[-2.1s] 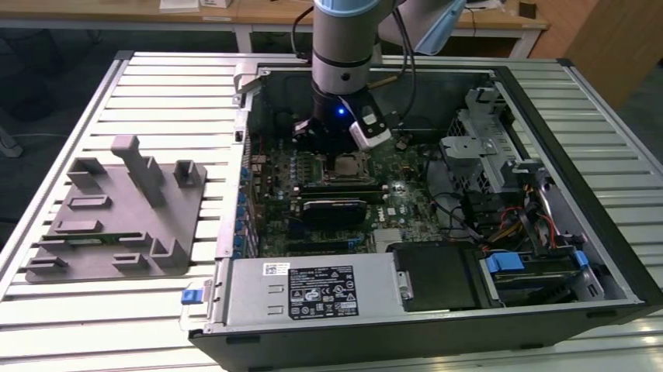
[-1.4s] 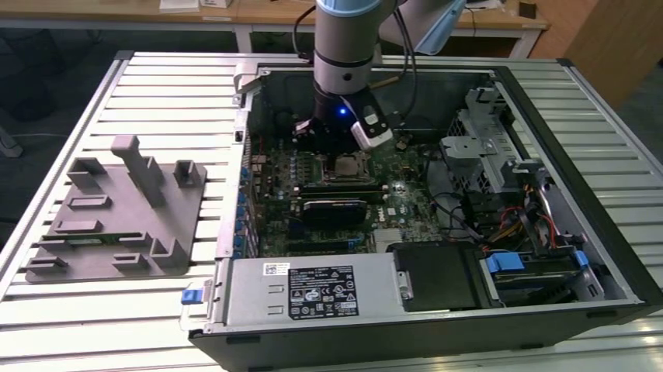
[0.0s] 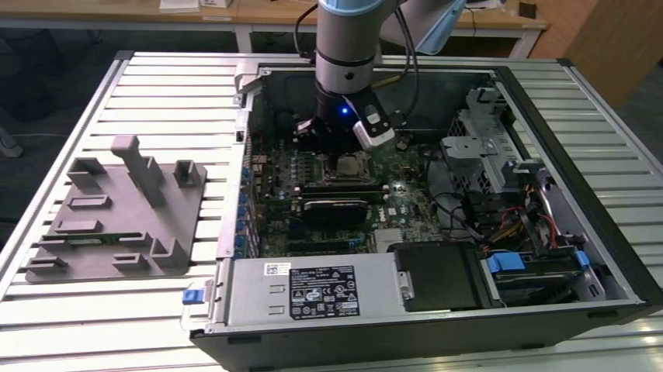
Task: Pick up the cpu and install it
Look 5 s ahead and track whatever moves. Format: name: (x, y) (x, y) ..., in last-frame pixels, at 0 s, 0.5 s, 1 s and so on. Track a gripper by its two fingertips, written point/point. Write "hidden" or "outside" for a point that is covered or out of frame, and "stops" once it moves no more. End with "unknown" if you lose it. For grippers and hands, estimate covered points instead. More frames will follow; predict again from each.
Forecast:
gripper: (334, 168)/(334, 168) (335, 165)/(334, 165) (335, 164)/(334, 164) (334, 164)/(333, 164) (333, 163)/(333, 163) (334, 159)/(333, 159) (334, 157)/(334, 157) (334, 157)/(334, 157) (340, 157)/(340, 157) (349, 156)/(349, 156) (350, 154)/(350, 155)

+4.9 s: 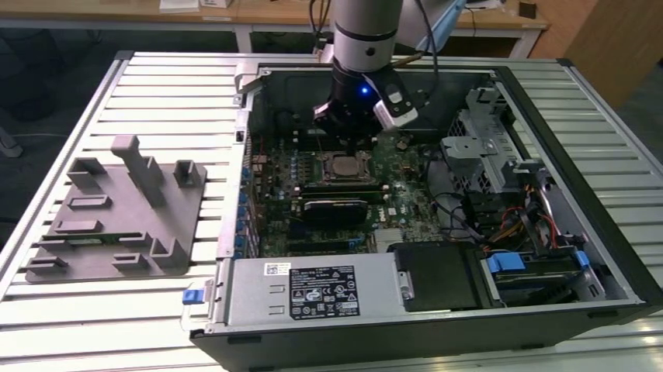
gripper: (350, 155)/(350, 155) (351, 151)/(350, 151) (353, 149)/(353, 149) (354, 147)/(354, 147) (355, 146)/(354, 146) (355, 146)/(354, 146) (354, 146)/(354, 146) (347, 146)/(346, 146) (334, 146)/(333, 146) (321, 147)/(321, 147) (313, 147)/(313, 147)

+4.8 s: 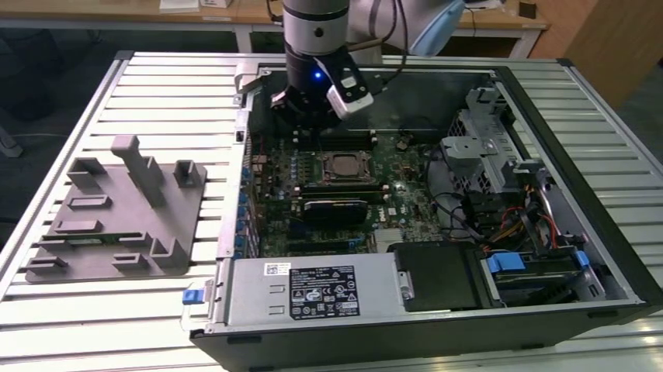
metal CPU socket lever: (318, 143) (318, 143) (318, 143) (318, 143) (318, 143) (318, 143) (318, 143) (318, 143) (321, 141) (326, 140) (333, 142)
gripper: (316, 147)/(315, 147) (310, 147)/(310, 147) (307, 144)/(307, 144) (305, 140)/(305, 140) (304, 137)/(303, 137) (303, 132)/(303, 132) (303, 132)/(303, 132) (306, 132)/(305, 132) (312, 132)/(312, 132) (320, 131)/(320, 131) (326, 131)/(326, 131)

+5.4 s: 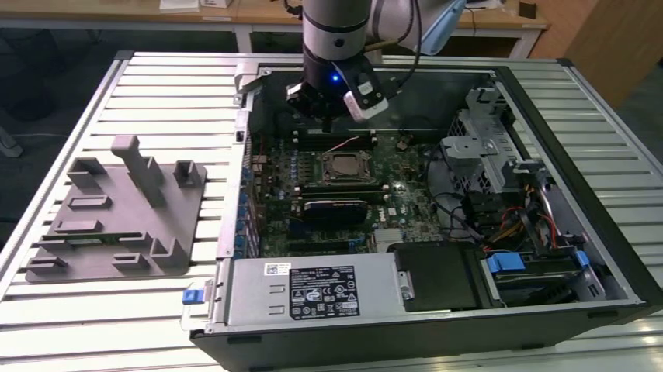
gripper: (327, 131)/(327, 131) (327, 132)/(327, 132) (327, 133)/(327, 133) (328, 137)/(328, 137) (330, 138)/(330, 138) (334, 139)/(333, 139) (337, 141)/(337, 141) (338, 143)/(338, 143) (340, 145)/(340, 145) stops

